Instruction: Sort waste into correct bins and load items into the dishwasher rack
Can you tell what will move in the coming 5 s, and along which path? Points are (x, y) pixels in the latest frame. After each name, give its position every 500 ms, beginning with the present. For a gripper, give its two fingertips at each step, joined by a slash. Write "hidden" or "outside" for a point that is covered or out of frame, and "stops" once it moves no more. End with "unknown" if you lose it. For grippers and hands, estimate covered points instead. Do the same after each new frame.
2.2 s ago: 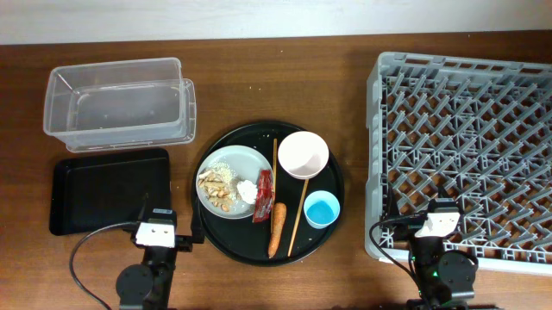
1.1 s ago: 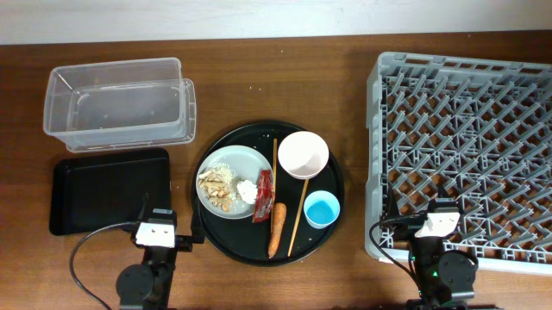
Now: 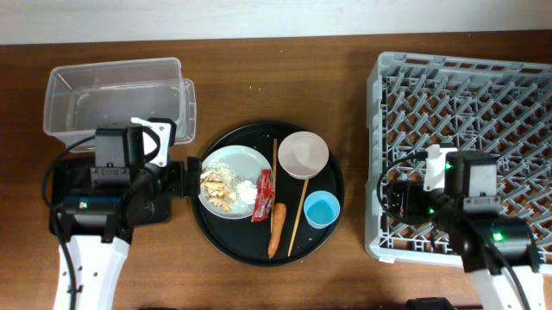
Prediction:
crumpled white napkin: (248, 191) (248, 191) hidden hidden (116, 130) (116, 130) (116, 130) (116, 130) (116, 130) hidden (116, 130)
red wrapper: (263, 195) (263, 195) (261, 194) (253, 189) (250, 187) (250, 187) (250, 187) (249, 187) (241, 182) (159, 115) hidden
robot's left gripper: (154, 166)/(200, 168) (214, 172)/(249, 180) (241, 191)/(251, 193) (228, 140)/(228, 140) (119, 89)/(152, 84) (175, 115)/(207, 114) (241, 169)/(270, 179) (241, 173)/(268, 185) (257, 177)/(257, 177) (136, 68)/(141, 67) (171, 104)/(197, 104)

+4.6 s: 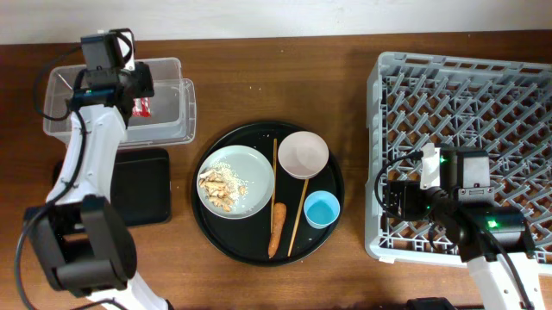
blue cup: (322, 209) (322, 209) (310, 178) (298, 146) (292, 122) (310, 130) (329, 138) (382, 151) (498, 197) (506, 214) (502, 216)
robot's left gripper: (128, 75)/(144, 74) (205, 129)/(229, 131) (293, 194)/(315, 208) (306, 203)/(306, 203) (281, 122)/(281, 122) (323, 140)/(323, 140) (321, 139)/(327, 136) (213, 145)/(232, 139) (171, 144)/(193, 139) (167, 146)/(198, 139) (164, 147)/(200, 139)
robot's right gripper: (387, 191)/(432, 190) (387, 191)/(432, 190) (395, 195)/(441, 198) (395, 195)/(442, 198) (341, 167)/(361, 147) (339, 163)/(347, 137) (341, 159)/(346, 140) (375, 160)/(394, 157) (525, 193)/(546, 212) (488, 180)/(518, 215) (327, 132)/(360, 127)

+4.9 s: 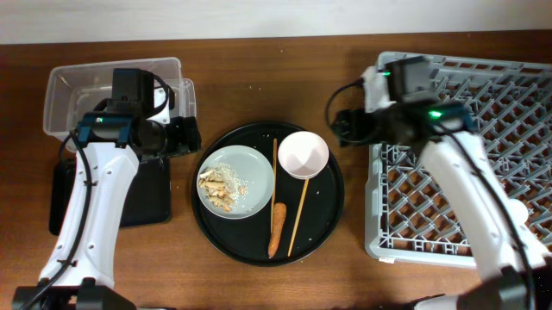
pale pink bowl: (303, 155) (321, 136) (415, 118) (546, 109) (539, 114) (524, 115) (485, 113) stops
wooden chopstick: (300, 208) (300, 208) (300, 208) (300, 208) (300, 208) (300, 208) (300, 208) (301, 209) (302, 209) (320, 203) (385, 181)
grey plate: (235, 182) (235, 182) (235, 182) (235, 182) (235, 182) (235, 182) (235, 183) (231, 188) (228, 193) stops
rice and food scraps: (221, 188) (221, 188) (221, 188) (221, 188) (221, 188) (221, 188) (220, 189) (217, 195) (214, 201) (212, 205) (212, 205)
robot's right gripper: (335, 128)/(370, 124) (326, 153)/(326, 153) (487, 76)/(488, 76) outside (548, 119)/(548, 119) (522, 114)/(524, 114) (448, 116)/(480, 121) (297, 182)/(327, 184) (301, 199)/(314, 200) (295, 182)/(296, 182) (404, 162)/(404, 162)

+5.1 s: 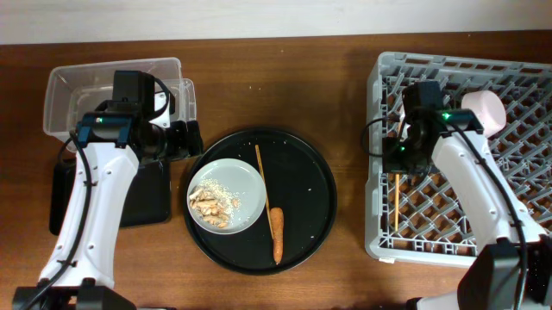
wooden chopstick: (398, 177) (389, 171) stops
carrot: (277, 235) (277, 235) (277, 235) (282, 233) (265, 213) (178, 192) (108, 192) stops
grey plate: (226, 196) (226, 196) (226, 196) (226, 199) (227, 201) (228, 201) (228, 201) (228, 201) (227, 202) (218, 198) (192, 183)
robot's left gripper: (162, 154)/(202, 145) (167, 163)/(207, 154) (242, 193)/(281, 193) (274, 236)/(306, 227) (283, 223)/(291, 220) (143, 176)/(149, 170) (105, 201)/(116, 186) (185, 179)/(206, 172) (252, 213)/(273, 218) (258, 210)/(258, 210) (253, 189)/(253, 189)
robot's right gripper: (398, 165)/(399, 165) (381, 147)/(398, 148) (384, 170)/(409, 173) (406, 174)/(432, 180) (406, 175)/(432, 180) (406, 175)/(432, 180) (406, 174)/(432, 180) (361, 178)/(381, 176) (359, 181)/(379, 179) stops

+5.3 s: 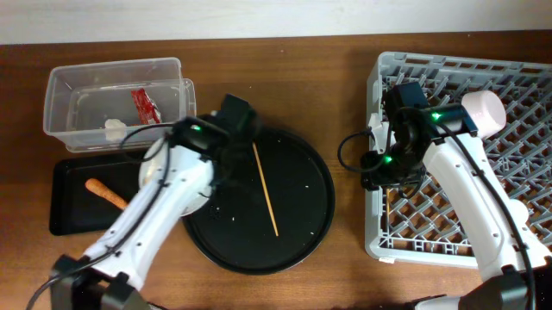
wooden chopstick: (266, 189) (266, 189) (266, 189) (266, 189) (266, 189) (266, 189) (266, 189) (266, 189) (266, 189) (280, 185) (292, 182)
grey plate: (179, 175) (137, 171) (132, 167) (134, 169) (143, 169) (214, 173) (260, 178) (264, 183) (267, 187) hidden hidden
robot's left gripper: (222, 178)/(222, 178) (178, 159)/(178, 159) (157, 150)/(157, 150) (148, 155)/(148, 155) (145, 154)/(145, 154) (233, 159)/(233, 159) (288, 201)/(299, 208) (176, 162)/(210, 159) stops
robot's right gripper: (364, 184)/(384, 181) (365, 185)/(385, 183) (365, 187)/(385, 185) (366, 188)/(386, 186) (366, 190)/(386, 188) (366, 190)/(387, 188) (366, 190)/(387, 188) (309, 174)/(337, 168) (297, 192)/(310, 192) (352, 139)/(352, 139) (515, 121)/(515, 121)

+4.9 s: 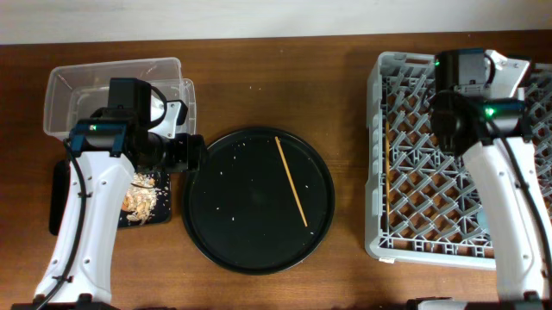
wooden chopstick: (292, 182) (292, 182) (292, 182) (292, 182) (292, 182) (292, 182) (292, 182) (293, 185) (312, 175) (358, 137) (386, 149)
robot's left gripper: (174, 161)/(209, 159) (174, 161)/(209, 158) (174, 159)/(215, 156) (262, 168)/(300, 164) (268, 174)/(303, 169) (155, 171)/(197, 151) (132, 181)/(173, 156) stops
robot's right gripper: (516, 117)/(516, 117) (475, 126)/(475, 126) (430, 125)/(468, 133) (429, 154)/(468, 169) (418, 154)/(457, 167) (348, 149)/(388, 147) (273, 177)/(300, 168) (288, 185)/(305, 179) (301, 184)/(301, 184) (385, 132)/(385, 132) (385, 158)/(399, 159)

